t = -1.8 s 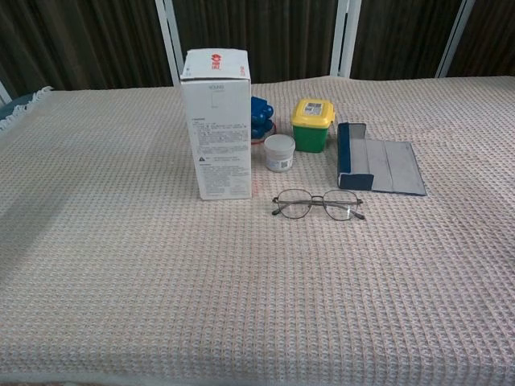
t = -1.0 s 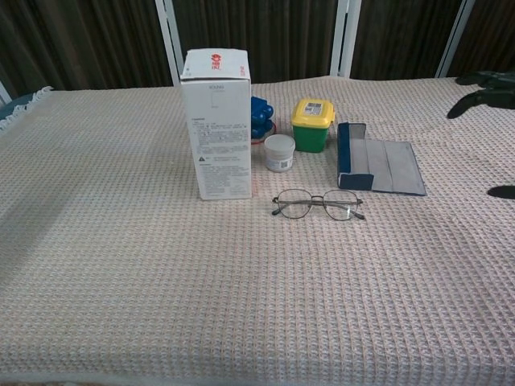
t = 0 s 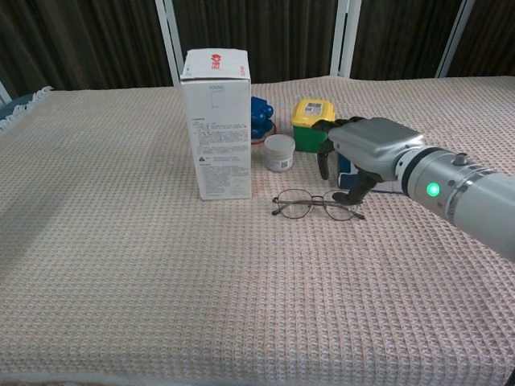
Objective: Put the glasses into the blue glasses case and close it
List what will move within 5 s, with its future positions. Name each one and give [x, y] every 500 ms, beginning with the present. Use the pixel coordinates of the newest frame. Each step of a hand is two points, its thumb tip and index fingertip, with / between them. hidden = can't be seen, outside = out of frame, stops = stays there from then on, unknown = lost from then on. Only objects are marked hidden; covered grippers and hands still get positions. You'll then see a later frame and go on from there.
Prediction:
thin metal-framed glasses: [318, 205] [318, 204] [319, 205] [321, 204] [320, 206] [321, 204] [323, 196] [352, 163] [420, 133] [420, 137] [386, 152]
five-fingered robot hand: [334, 196]/[325, 178] [326, 201]/[322, 190] [322, 202]/[321, 197] [319, 204]/[318, 198] [317, 204]/[318, 199] [318, 200]/[320, 197] [320, 193]/[323, 190] [354, 161]/[356, 157] [421, 131]/[420, 127] [423, 134]/[421, 130] [391, 148]/[389, 145]

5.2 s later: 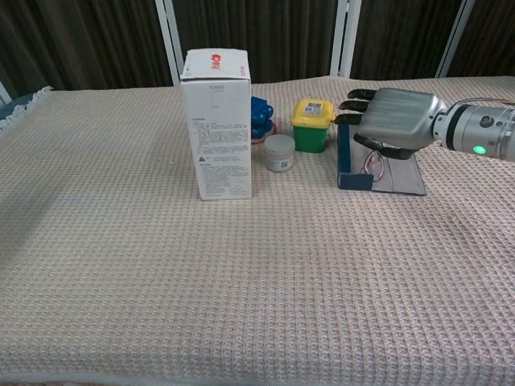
thin metal-framed glasses: [375, 155] [366, 156] [366, 158] [366, 158] [363, 158] [367, 161] [370, 163] stops
blue glasses case: [378, 162] [378, 162] [378, 162] [378, 162] [378, 162] [388, 166] [392, 171] stops
five-fingered robot hand: [381, 151]/[378, 148] [377, 151]/[365, 142] [385, 151]/[352, 129] [375, 156]/[342, 134] [369, 158]/[339, 138] [366, 157]/[348, 143] [369, 156]/[348, 141] [395, 159]/[363, 138] [439, 171]/[413, 148] [444, 188]/[418, 167] [441, 189]/[416, 171]

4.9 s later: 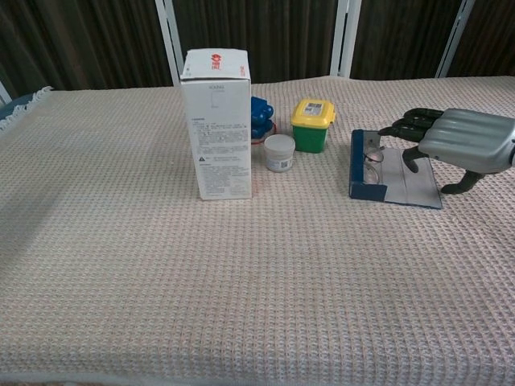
thin metal-framed glasses: [371, 165] [371, 165] [367, 164] [354, 158] [347, 155] [346, 153] [358, 157] [377, 173] [377, 175] hidden hidden
blue glasses case: [392, 172] [392, 172] [388, 171] [371, 164] [359, 159] [356, 156] [368, 160] [383, 175] [380, 174] [372, 167] [369, 164]
five-fingered robot hand: [442, 190]/[416, 171] [439, 188]/[416, 172] [434, 188]/[410, 172] [416, 181]/[403, 170] [399, 169]/[388, 161] [394, 165]/[386, 158] [402, 171]/[399, 166] [414, 186]/[412, 179] [401, 174]/[399, 167] [382, 160]/[380, 152] [370, 154]/[367, 146]

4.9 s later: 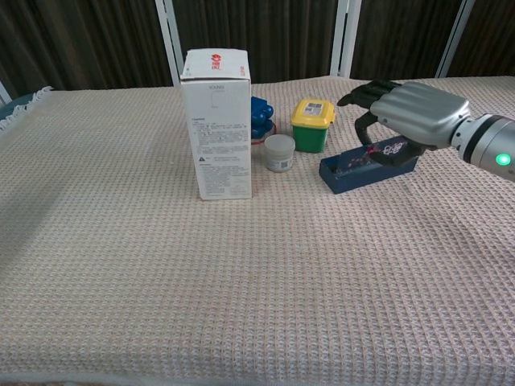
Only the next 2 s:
five-fingered robot hand: [371, 155]/[370, 147] [365, 148]/[356, 142] [365, 135]/[335, 105] [432, 152]/[396, 76] outside

